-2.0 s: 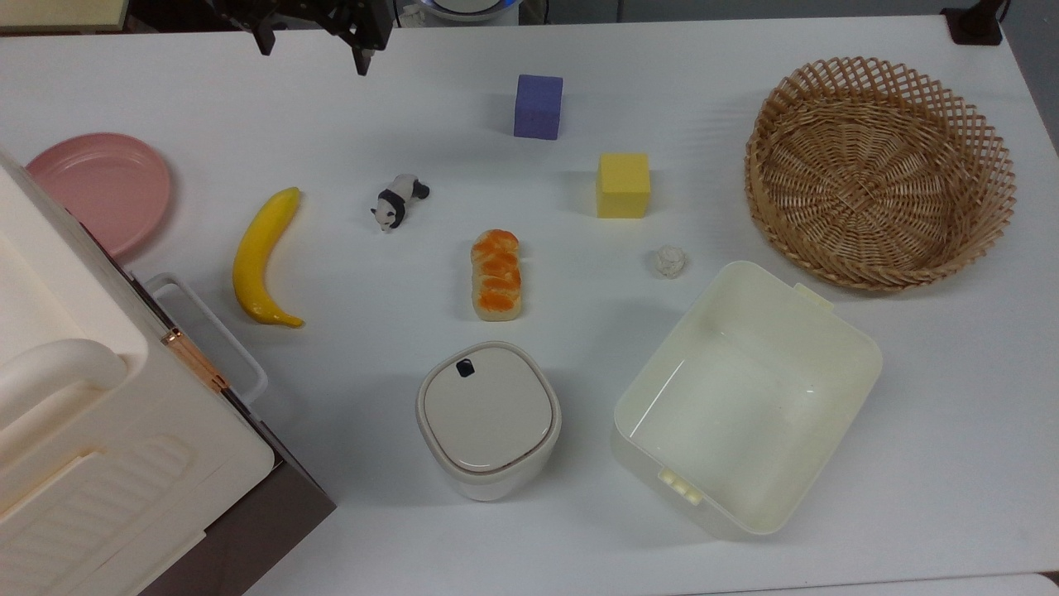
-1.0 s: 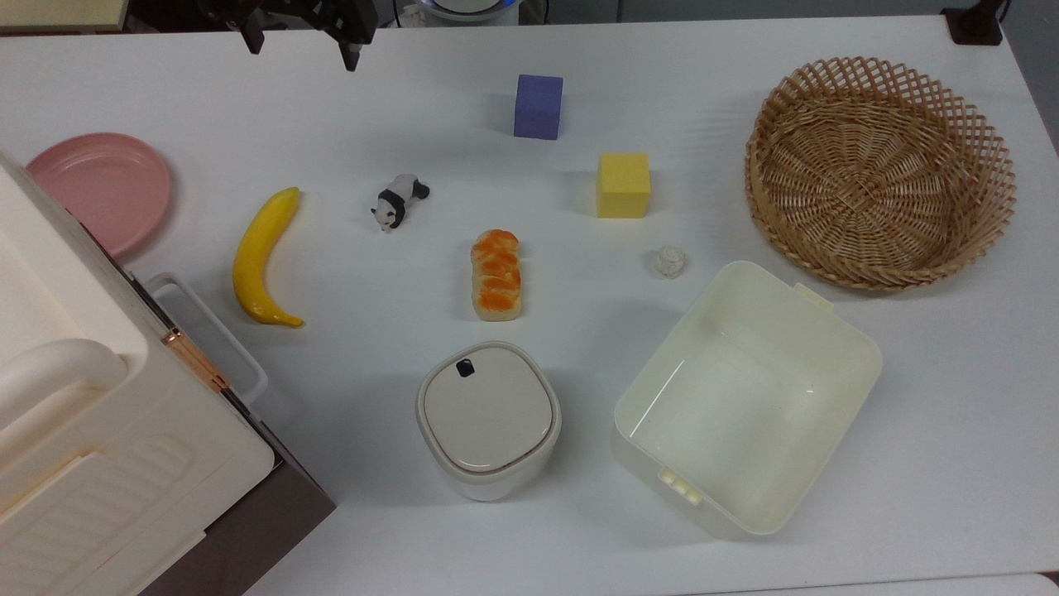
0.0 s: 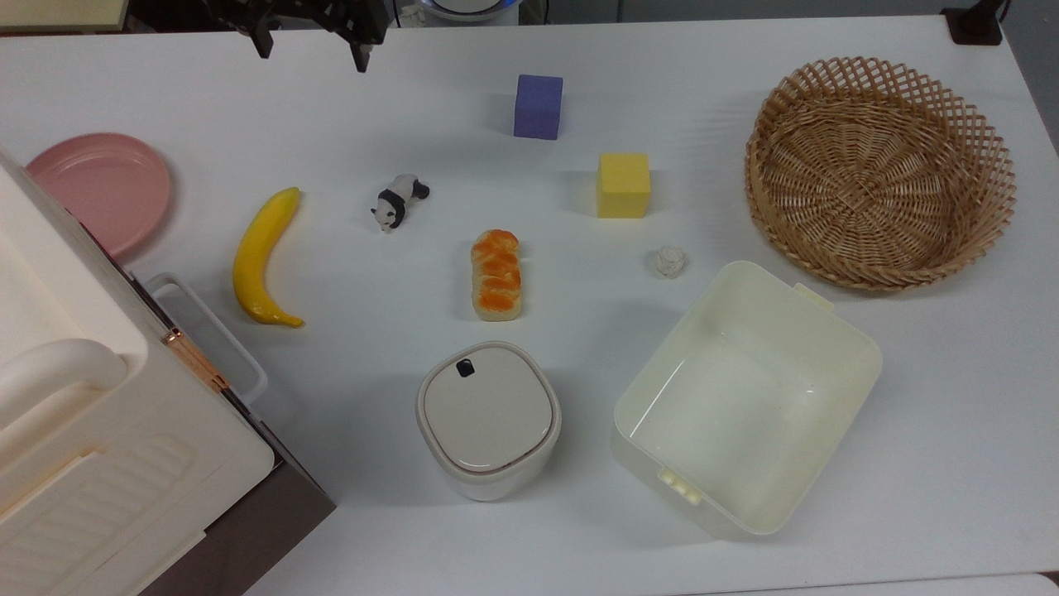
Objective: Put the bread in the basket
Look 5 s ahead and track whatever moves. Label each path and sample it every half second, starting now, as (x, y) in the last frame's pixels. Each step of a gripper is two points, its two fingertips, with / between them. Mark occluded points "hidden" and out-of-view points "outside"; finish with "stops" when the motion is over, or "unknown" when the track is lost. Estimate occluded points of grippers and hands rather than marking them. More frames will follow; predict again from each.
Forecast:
bread loaf: (496, 275) (496, 275) (496, 275) (496, 275) (496, 275) (498, 276) (503, 276) (495, 229) (447, 196) (382, 131) (369, 102)
gripper: (273, 55)/(360, 66) (319, 99)/(405, 98) (417, 151)/(499, 146) (451, 222)/(525, 223) (469, 268)/(537, 274) (477, 280)/(535, 288) (482, 279)/(528, 285) (471, 224)/(521, 231) (421, 189)/(476, 200) (356, 121)/(417, 135) (344, 85)/(408, 99)

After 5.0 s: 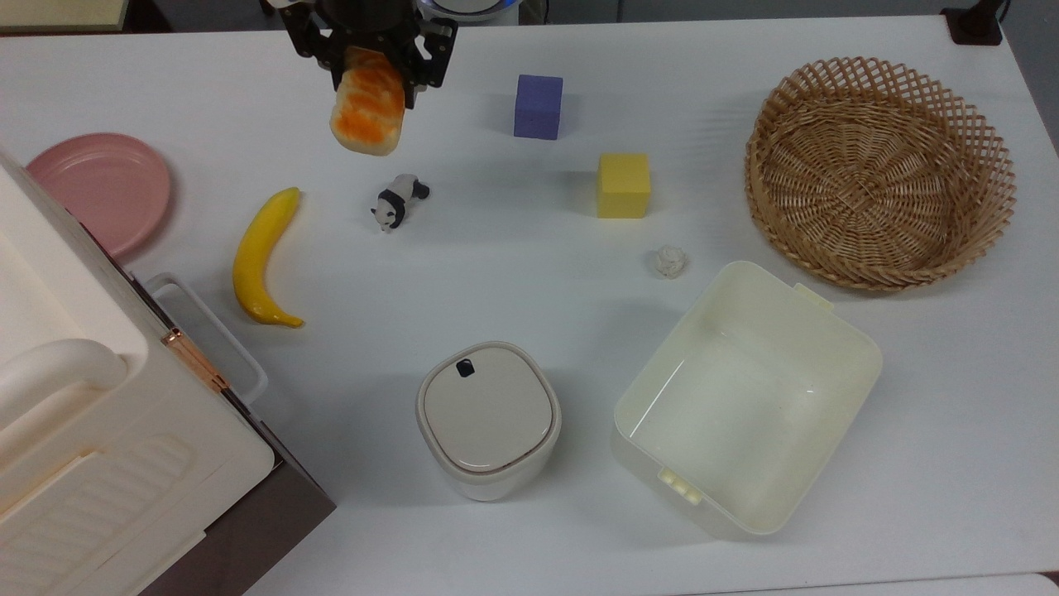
bread loaf: (369, 101) (436, 268) (435, 272) (437, 272) (438, 272) (439, 272) (439, 272) (439, 272) (433, 273) (419, 261) (428, 194)
toy panda: (399, 200) (387, 181) (387, 180) (387, 180) (387, 180) (387, 180) hidden (387, 180) (387, 180) hidden (387, 180)
gripper: (344, 85)/(408, 99) (418, 79)/(481, 87) (503, 75)/(565, 78) (519, 76)/(583, 78) (439, 76)/(530, 86) (395, 131)/(484, 145) (392, 200)/(472, 208) (405, 253)/(478, 255) (414, 279)/(468, 277) (390, 270)/(440, 268) (393, 188)/(452, 188)

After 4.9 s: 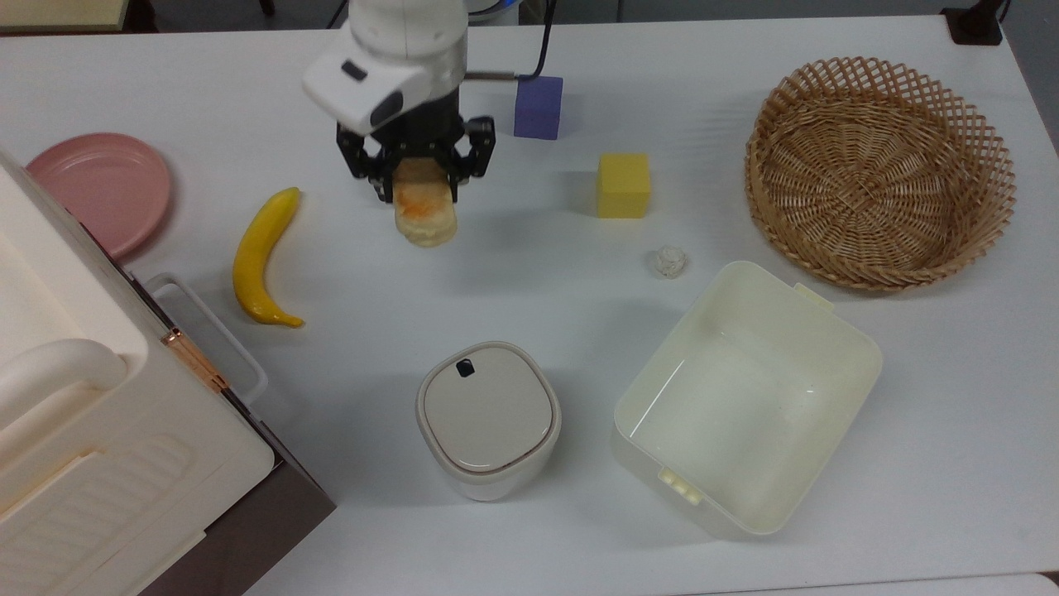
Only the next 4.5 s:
bread loaf: (424, 199) (453, 167) (620, 137) (782, 106) (816, 155) (875, 173) (899, 180) stops
gripper: (392, 200)/(449, 199) (416, 154)/(475, 158) (576, 138)/(634, 140) (759, 101)/(811, 94) (782, 94)/(841, 84) (787, 88)/(861, 77) (750, 75)/(830, 68) (563, 53)/(651, 50) (396, 71)/(486, 75) (385, 76)/(473, 80)

